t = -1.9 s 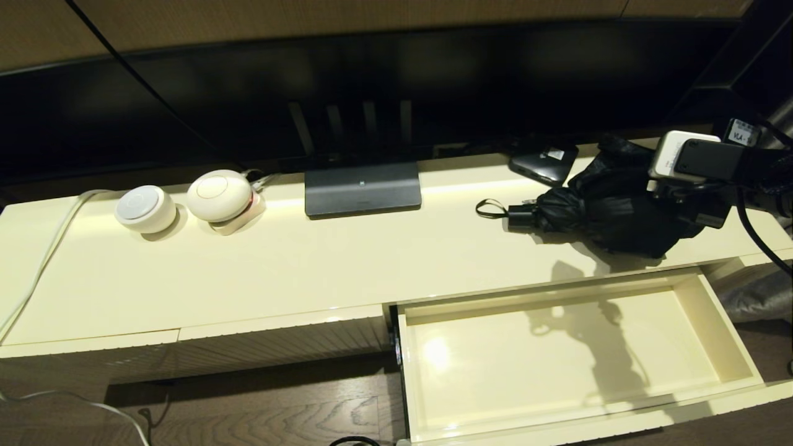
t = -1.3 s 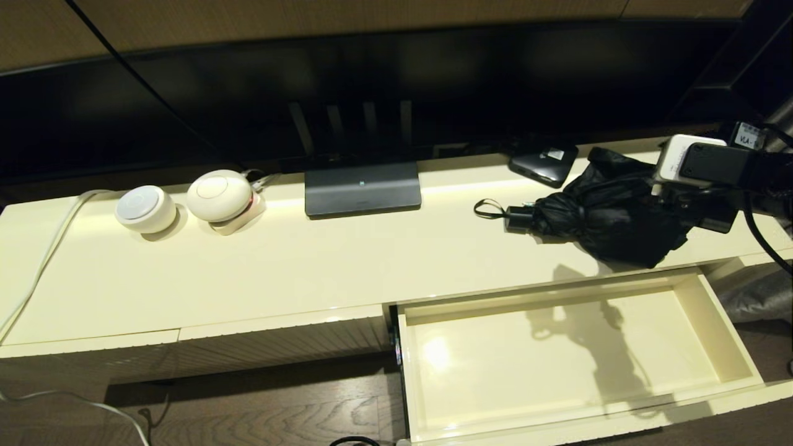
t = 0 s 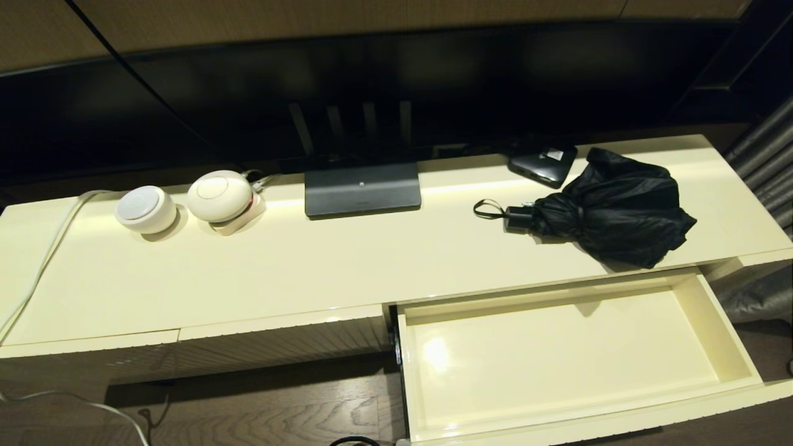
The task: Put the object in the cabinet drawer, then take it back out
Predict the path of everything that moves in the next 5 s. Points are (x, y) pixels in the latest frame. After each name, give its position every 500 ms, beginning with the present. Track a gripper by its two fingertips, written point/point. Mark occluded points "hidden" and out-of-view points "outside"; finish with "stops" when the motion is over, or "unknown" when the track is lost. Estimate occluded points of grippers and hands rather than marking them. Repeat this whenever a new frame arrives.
cream cabinet drawer: (575, 358) (575, 358) (575, 358) (575, 358) (574, 355) (572, 348) (569, 339) (564, 319) (561, 305) (559, 295) (556, 287)
robot's right gripper: outside outside outside outside outside (608, 431)/(608, 429) (599, 408)/(599, 406) (582, 370)/(582, 369) (570, 346)/(570, 345) (562, 335)/(562, 333) (555, 323)/(555, 321)

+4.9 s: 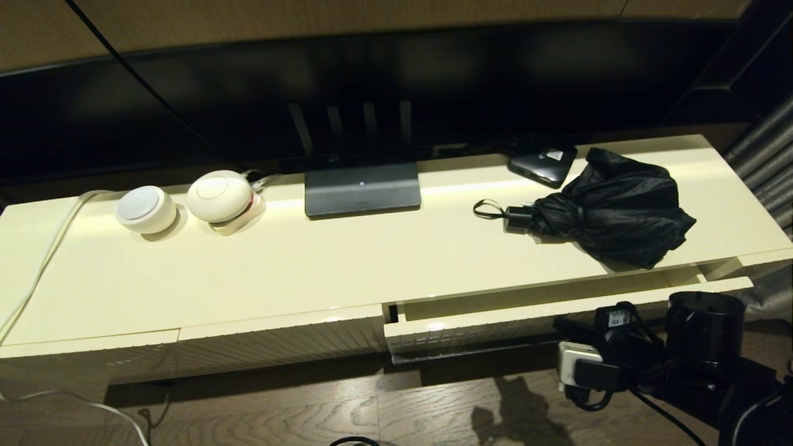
robot's right gripper: (556, 324)/(556, 323) (549, 315)/(549, 314) (543, 310)/(543, 309) (543, 311)/(543, 310) (566, 327)/(566, 325) (613, 336)/(614, 335) (758, 372)/(759, 371) outside outside outside outside

